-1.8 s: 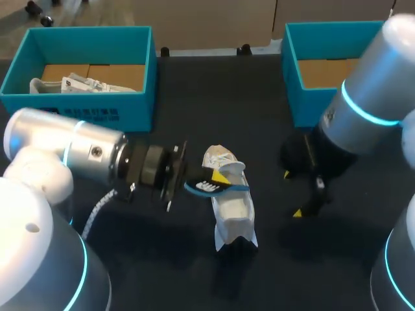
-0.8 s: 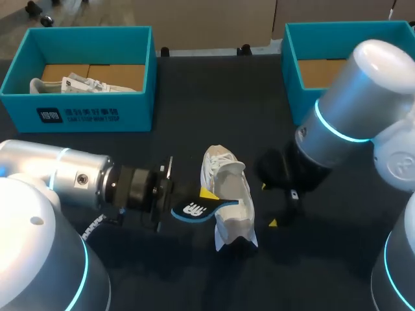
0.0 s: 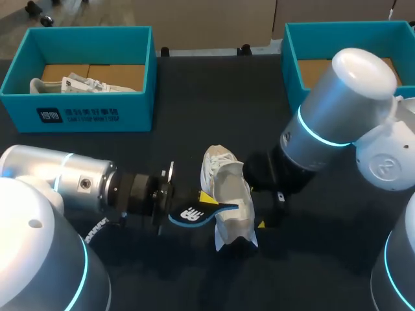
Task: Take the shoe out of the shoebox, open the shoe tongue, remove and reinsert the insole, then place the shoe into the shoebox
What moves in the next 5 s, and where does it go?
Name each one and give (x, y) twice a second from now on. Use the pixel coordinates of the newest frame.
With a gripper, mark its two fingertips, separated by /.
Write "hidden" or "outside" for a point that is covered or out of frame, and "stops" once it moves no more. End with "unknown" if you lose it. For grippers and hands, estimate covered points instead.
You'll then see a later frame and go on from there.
black insole with blue edge: (204, 212) (214, 209) (225, 209) (231, 210) (230, 207) (230, 205) (231, 205) (229, 208) stops
robot's left gripper: (217, 206)/(217, 209) (225, 205)/(225, 208) (238, 205)/(238, 207) (241, 205)/(241, 207) (239, 205)/(239, 207) (242, 204)/(242, 207) (241, 204)/(242, 207) (237, 205)/(237, 208) (239, 206)/(239, 208) (238, 205)/(238, 207) (237, 202)/(237, 204)

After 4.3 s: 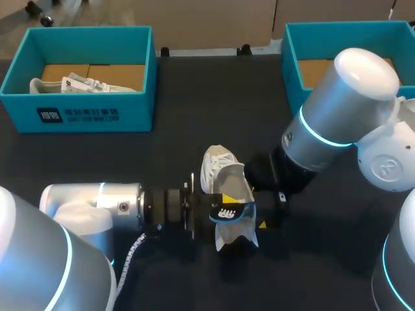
black insole with blue edge: (231, 209) (232, 209) (233, 209) (233, 209) (234, 207) (232, 202) (233, 200) (233, 200) (233, 198) (233, 194) (233, 192)
robot's left gripper: (238, 204)/(238, 207) (236, 202)/(236, 204) (238, 203)/(238, 205) (238, 200)/(238, 210) (242, 205)/(241, 211) (240, 208)/(240, 210) (241, 205)/(241, 207) (243, 203)/(242, 212) (242, 211)/(242, 213) (242, 203)/(242, 205) (246, 198)/(244, 209)

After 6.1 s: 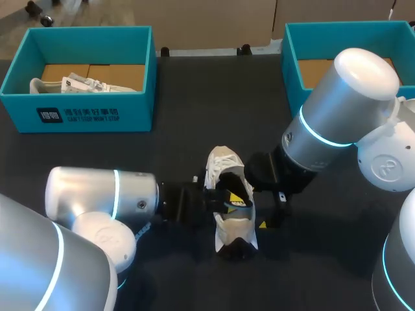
robot's left gripper: (240, 202)/(240, 204) (242, 197)/(240, 209) (240, 209)/(239, 212) (242, 203)/(241, 206) (241, 197)/(238, 214) (234, 209)/(234, 211) (243, 204)/(242, 207) (238, 200)/(233, 216) (233, 197)/(227, 212) (228, 196)/(220, 209) (224, 184)/(215, 195)
robot's right gripper: (264, 226)/(257, 194) (264, 226)/(257, 194) (264, 226)/(257, 194) (264, 226)/(257, 194) (264, 226)/(257, 194) (264, 226)/(257, 194) (264, 226)/(257, 194) (264, 226)/(257, 194) (266, 222)/(259, 189) (303, 211)/(294, 180) (314, 209)/(305, 178)

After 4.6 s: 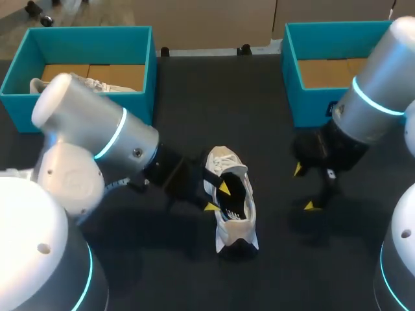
robot's left gripper: (227, 195)/(218, 207) (222, 181)/(212, 191) (219, 176)/(204, 182) (207, 173)/(206, 173) (214, 177)/(214, 177) (220, 183)/(219, 183) (221, 191)/(220, 191) (226, 210)/(225, 209) (225, 215)/(225, 215) (223, 219)/(223, 219) (233, 218)/(232, 218)
robot's right gripper: (309, 209)/(300, 178) (314, 209)/(305, 178) (314, 209)/(305, 178) (336, 203)/(329, 174) (338, 204)/(331, 175) stops

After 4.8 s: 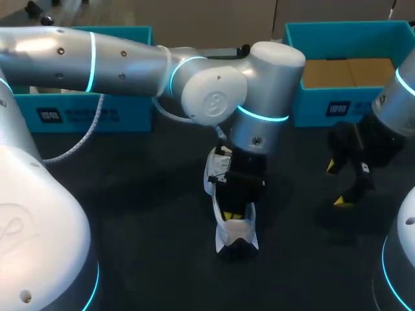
robot's left gripper: (229, 223)/(229, 222) (229, 211)/(228, 211) (227, 211)/(226, 211) (225, 215)/(224, 214) (226, 223)/(225, 223) (234, 219)/(233, 219) (223, 215)/(222, 215) (227, 222)/(227, 222) (230, 216)/(229, 216) (226, 224)/(226, 224) (237, 227)/(236, 227)

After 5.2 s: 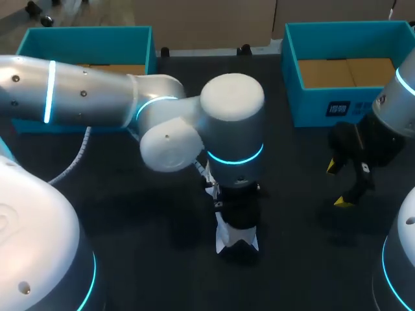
robot's left gripper: (239, 223)/(238, 224) (241, 215)/(240, 216) (234, 211)/(233, 211) (244, 208)/(220, 212) (250, 203)/(215, 210) (249, 192)/(214, 200) (250, 196)/(214, 203) (248, 187)/(213, 196) (246, 173)/(212, 181) (240, 153)/(216, 160) (231, 168)/(218, 171)

